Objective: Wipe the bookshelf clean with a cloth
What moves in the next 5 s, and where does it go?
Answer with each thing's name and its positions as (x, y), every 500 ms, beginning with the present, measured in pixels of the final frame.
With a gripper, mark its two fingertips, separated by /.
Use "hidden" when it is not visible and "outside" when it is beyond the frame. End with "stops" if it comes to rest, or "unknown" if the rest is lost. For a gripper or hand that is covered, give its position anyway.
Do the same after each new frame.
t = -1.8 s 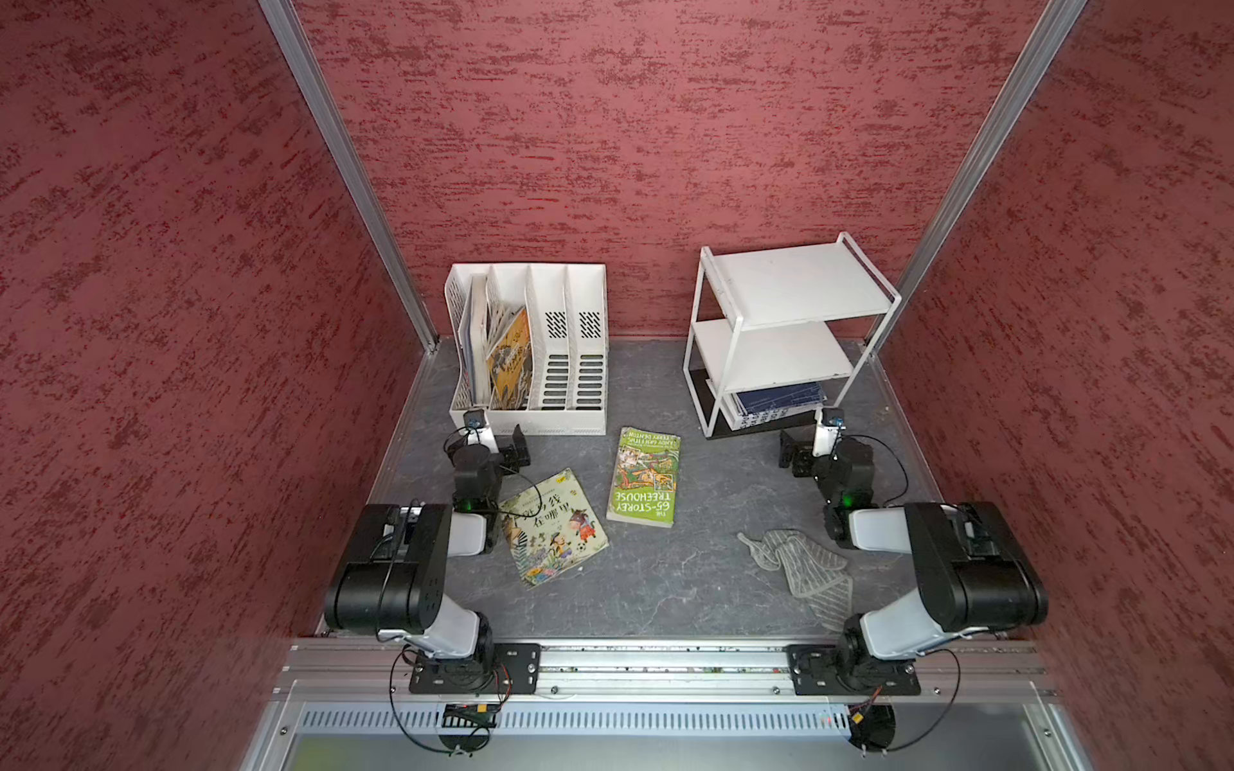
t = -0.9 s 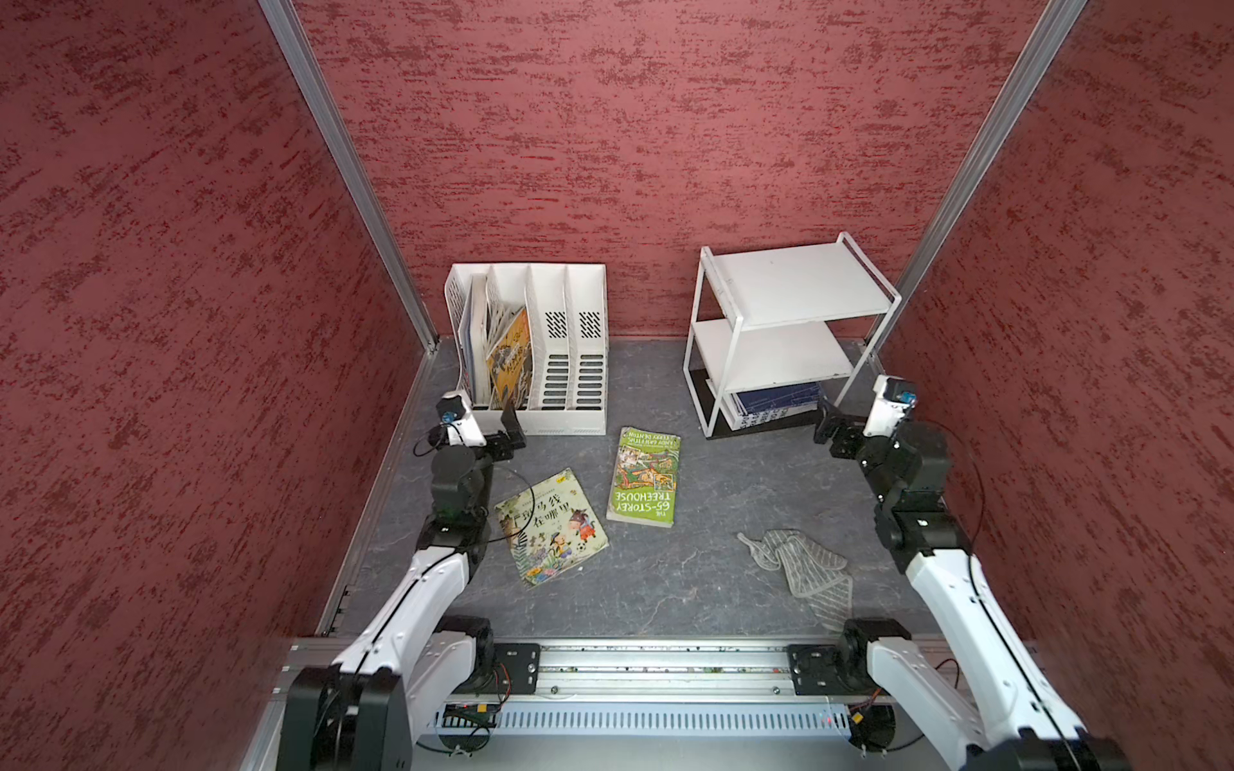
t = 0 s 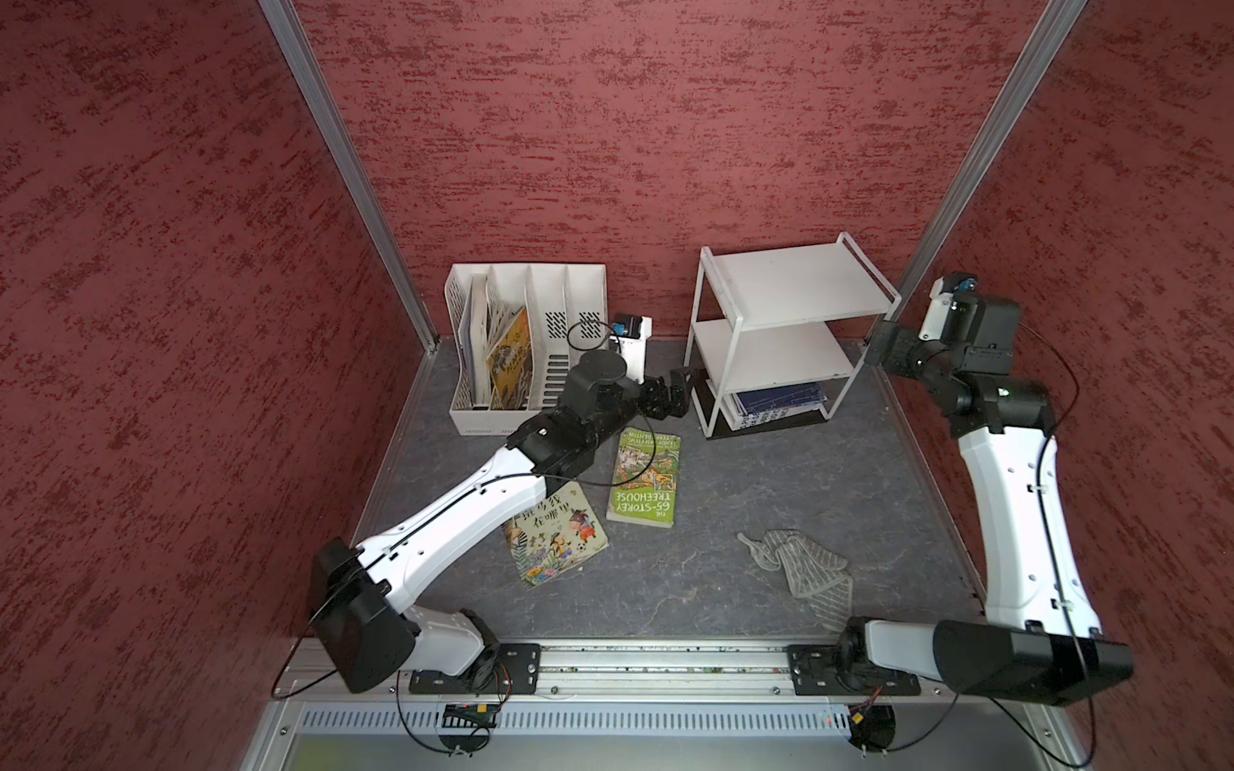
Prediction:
grey striped cloth: (806, 571) (806, 571) (806, 571) (806, 571) (806, 571) (806, 571) (809, 572) (822, 554) (847, 494) (840, 450) (811, 450)
robot's left gripper: (645, 361)/(695, 370) (722, 319)/(765, 327) (726, 306)/(762, 312) (722, 313)/(740, 316) (699, 305)/(707, 306) (695, 306)/(702, 307) (687, 311)/(695, 312) (668, 306)/(695, 310) (686, 257)/(732, 270) (718, 281)/(751, 289) (725, 283)/(758, 293)
robot's right gripper: (874, 333)/(935, 346) (895, 345)/(961, 360) (891, 365)/(958, 378) (865, 396)/(924, 409) (814, 471)/(860, 491) (777, 521)/(823, 544) (776, 551)/(806, 562) (806, 535)/(808, 537) (862, 472)/(864, 475) (848, 420)/(849, 423) (822, 424)/(822, 426)

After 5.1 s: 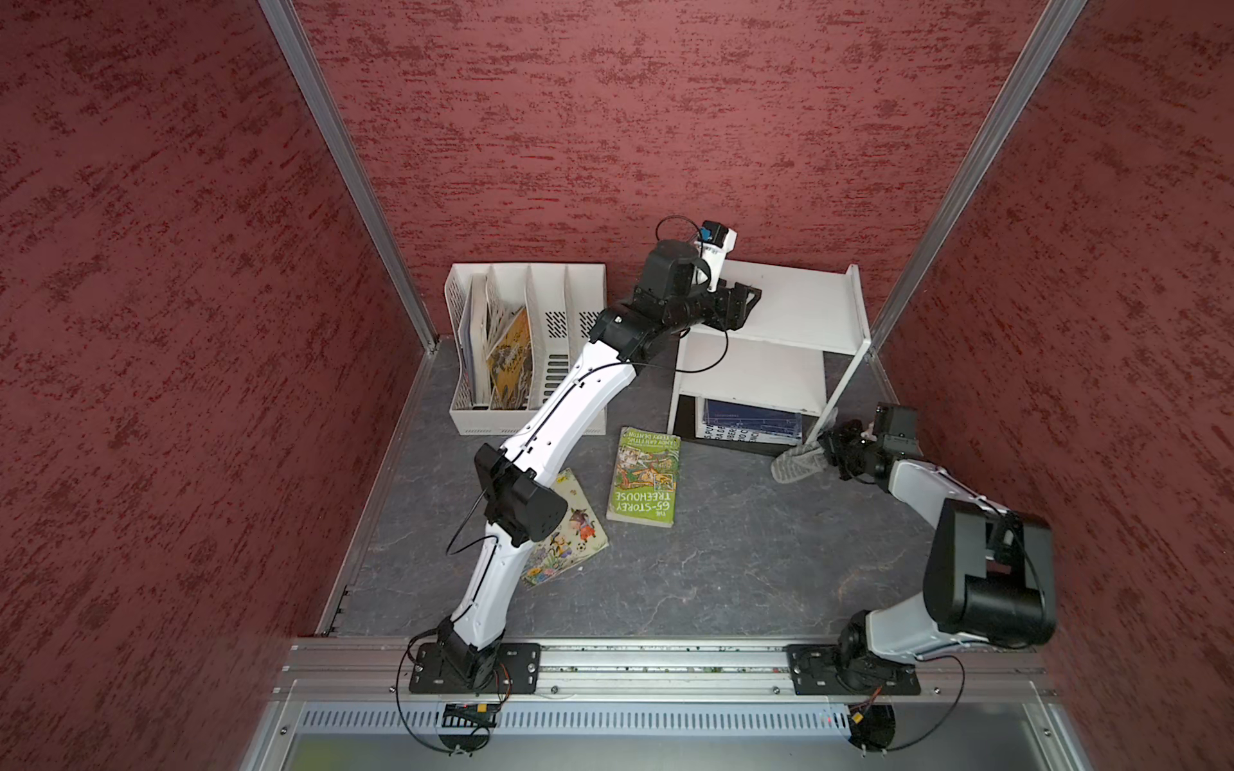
grey striped cloth: (802, 459) (817, 436) (804, 465) (823, 436) hidden hidden hidden hidden (849, 427) (837, 470) (835, 484)
robot's left gripper: (727, 284)/(760, 294) (727, 284)/(760, 295) (728, 285)/(762, 296) (681, 263)/(722, 266) (658, 275)/(696, 271) (672, 293)/(702, 290) (678, 297)/(707, 295) (670, 298)/(707, 297) (587, 320)/(628, 319) (674, 459)/(715, 471) (686, 490)/(729, 501)
robot's right gripper: (817, 436)/(817, 439) (828, 408)/(828, 410) (815, 436)/(816, 439) (838, 408)/(839, 411) (831, 371)/(831, 373) (812, 370)/(812, 372) (822, 351)/(822, 353) (840, 359)/(840, 362) (874, 410)/(876, 412) (849, 455)/(851, 458) (848, 467)/(849, 469)

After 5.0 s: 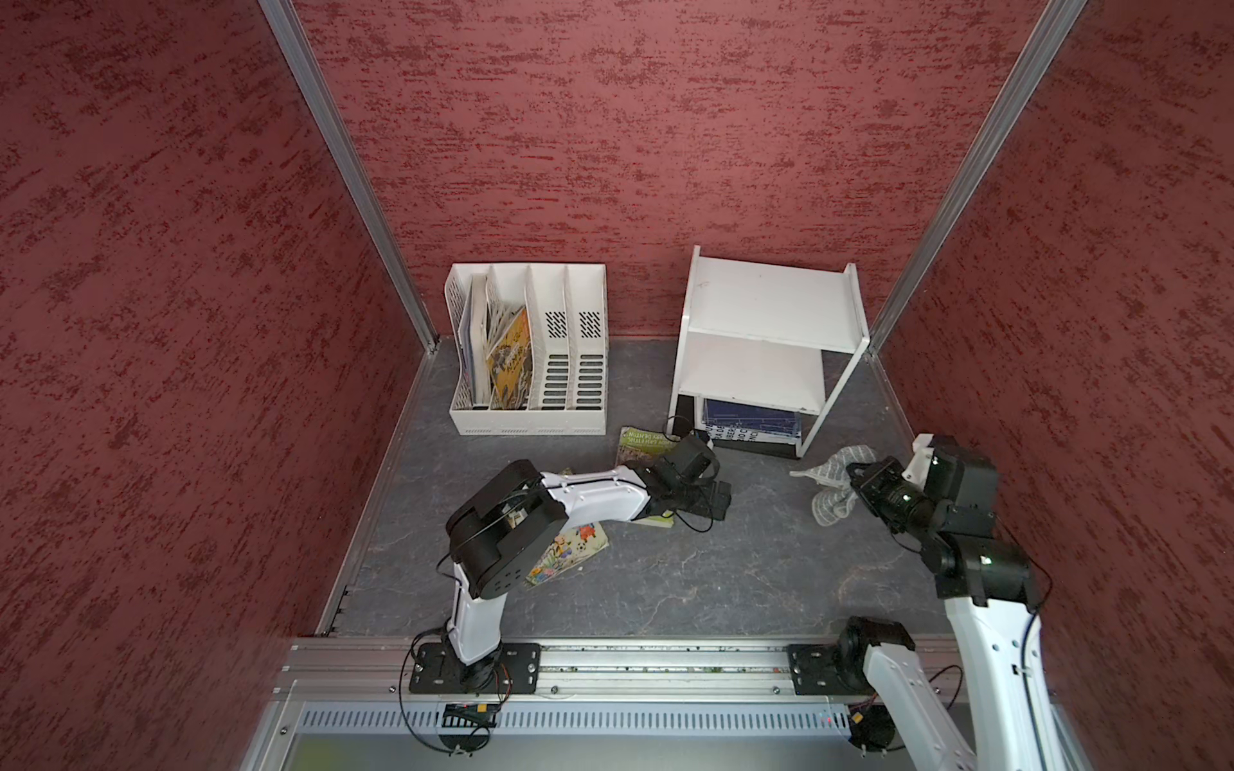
grey striped cloth: (835, 484) (827, 484) (783, 450) (739, 430) (720, 439) (710, 432) (651, 407) (615, 401) (637, 409) (656, 408) (656, 401)
green book: (644, 476) (602, 451) stops
robot's left gripper: (686, 490)/(729, 501) (631, 485)/(675, 486) (616, 474)/(657, 477) (689, 420)/(708, 445) (713, 425)/(722, 442) (710, 427)/(712, 433) (643, 393)/(644, 393) (610, 402)/(612, 402) (635, 398)/(637, 398) (661, 404)/(662, 403) (664, 429)/(665, 429)
robot's right gripper: (848, 467)/(849, 469) (838, 468)/(839, 470) (794, 443)/(795, 445) (739, 416)/(739, 417) (717, 422)/(717, 422) (711, 417)/(711, 417) (734, 381)/(756, 378) (788, 313)/(826, 329) stops

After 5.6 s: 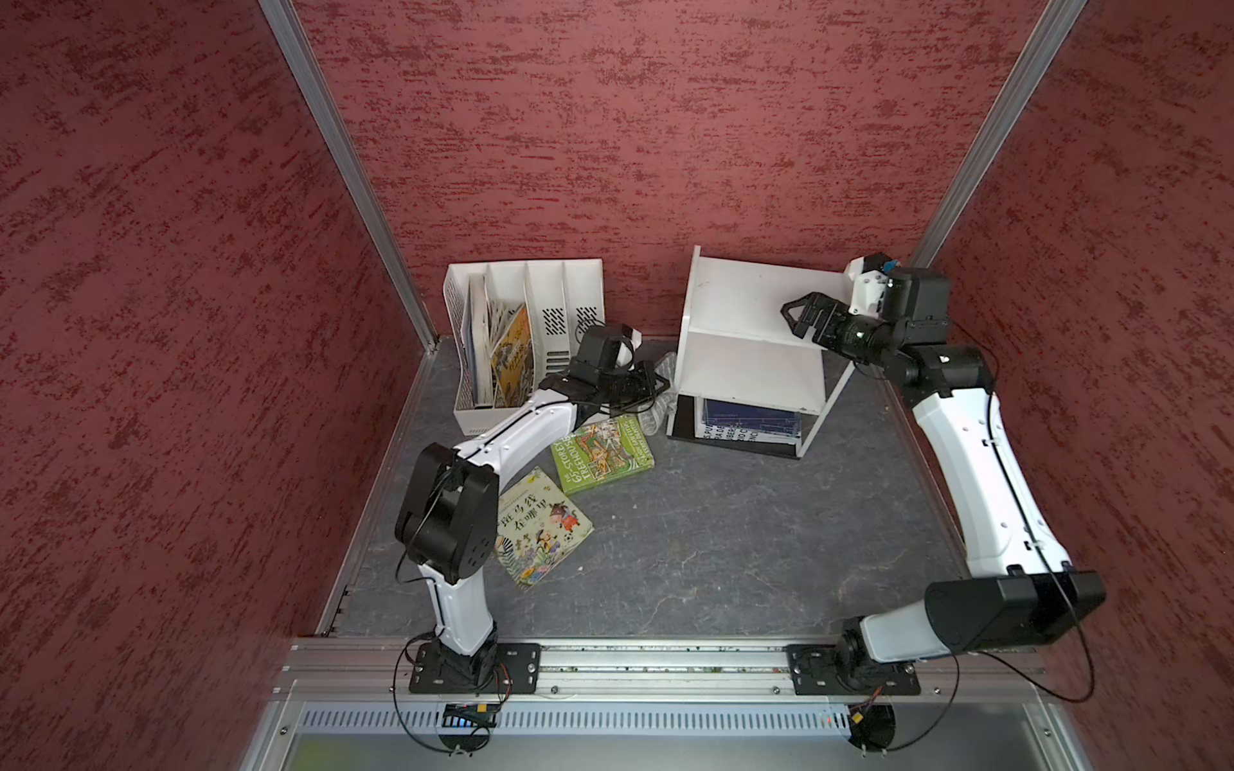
grey striped cloth: (657, 393) (669, 407) (676, 424) (650, 409) (647, 394) (646, 393) (639, 392) (633, 384) (641, 375) (656, 365) (661, 375)
robot's left gripper: (667, 387)/(668, 386) (670, 392)/(671, 392) (681, 419)/(682, 418) (653, 402)/(654, 401) (646, 384)/(647, 383) (645, 388)/(647, 387) (643, 392)/(644, 391) (633, 383)/(635, 382) (646, 365)/(647, 364) (663, 357)/(663, 356) (672, 363)/(673, 362)
robot's right gripper: (787, 308)/(826, 327) (788, 308)/(828, 327) (789, 308)/(829, 326) (768, 299)/(806, 315) (704, 290)/(732, 308) (681, 284)/(698, 307) (681, 287)/(692, 307) (684, 319)/(691, 337) (706, 319)/(735, 333) (738, 316)/(778, 329) (738, 314)/(778, 327)

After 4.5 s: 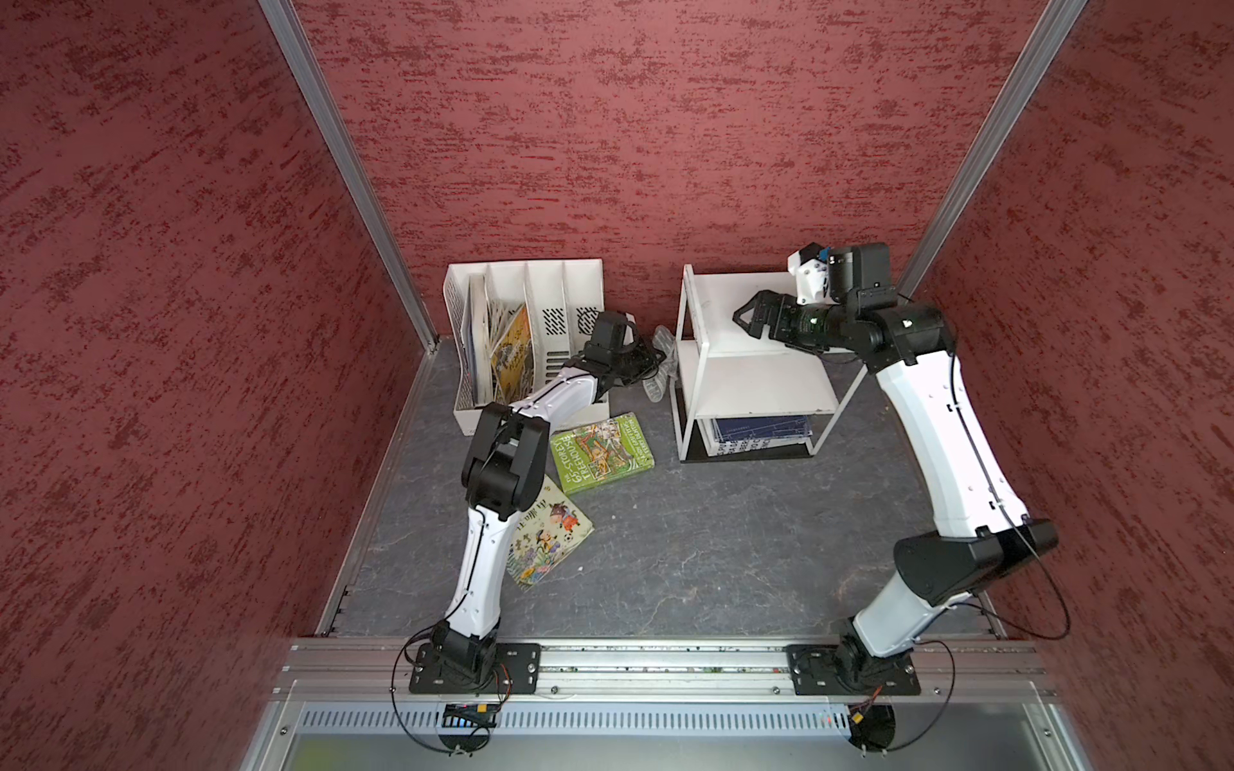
grey striped cloth: (657, 364) (661, 376) (659, 401) (650, 364) (636, 364) (704, 370) (729, 366) (746, 374) (766, 400) (748, 403) (744, 410)
robot's left gripper: (664, 356)/(665, 355) (672, 365)/(673, 364) (672, 392)/(673, 391) (654, 357)/(655, 357) (639, 362)/(640, 362) (701, 368)/(702, 368) (732, 364)/(732, 364) (708, 360)/(714, 368) (662, 306)/(687, 300) (691, 316)/(716, 308) (692, 316)/(715, 309)
robot's right gripper: (738, 316)/(779, 329) (738, 314)/(778, 327) (738, 313)/(777, 325) (760, 329)/(804, 338) (744, 359)/(763, 358) (742, 355)/(738, 351) (736, 348)/(734, 345) (755, 352)/(756, 351) (776, 398)/(779, 397) (756, 393)/(759, 392) (749, 402)/(752, 402)

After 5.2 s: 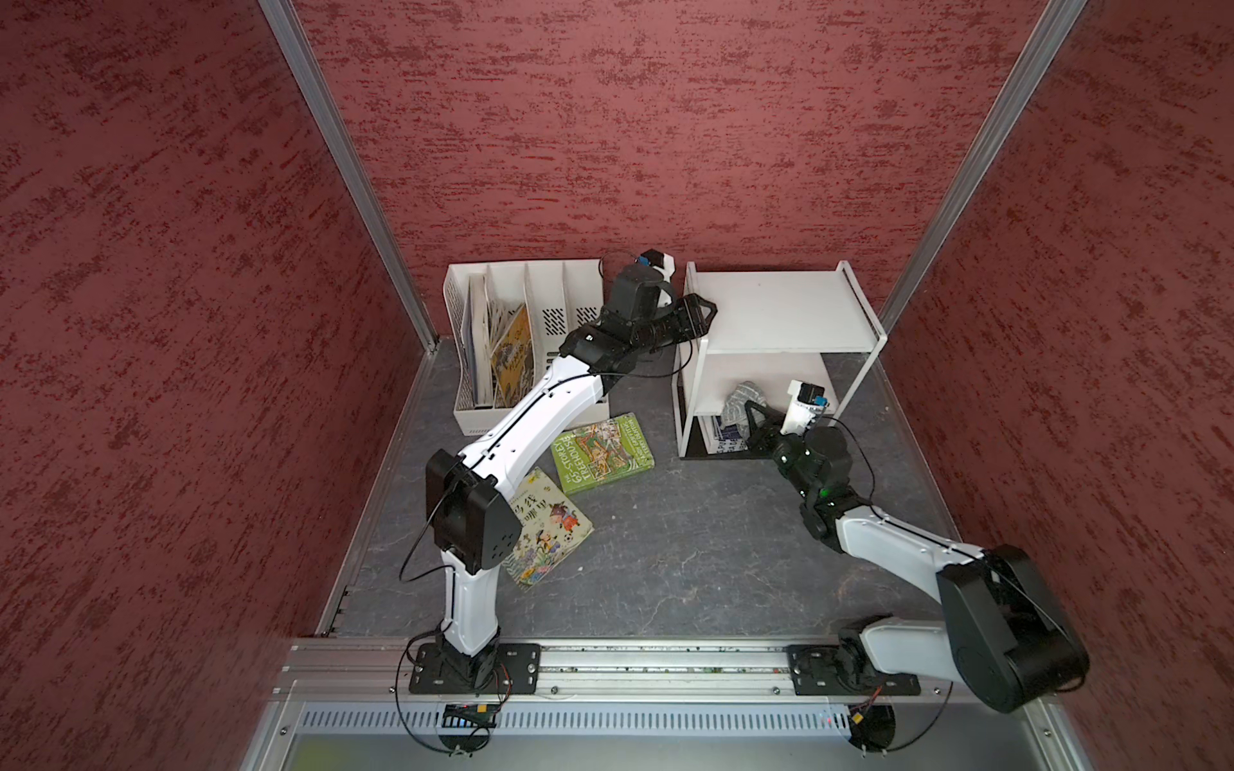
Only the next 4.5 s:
grey striped cloth: (742, 412) (750, 393) (729, 391) (711, 391) (708, 390) (715, 386) (720, 380) (721, 375) (723, 370) (727, 366)
robot's right gripper: (748, 403)/(750, 403) (751, 372)/(753, 373) (726, 374)/(728, 375) (709, 381)/(711, 382) (698, 363)/(699, 364) (723, 364)/(723, 366) (723, 355)/(724, 357) (720, 348)/(721, 350) (723, 333)/(724, 335) (734, 330)/(735, 332)

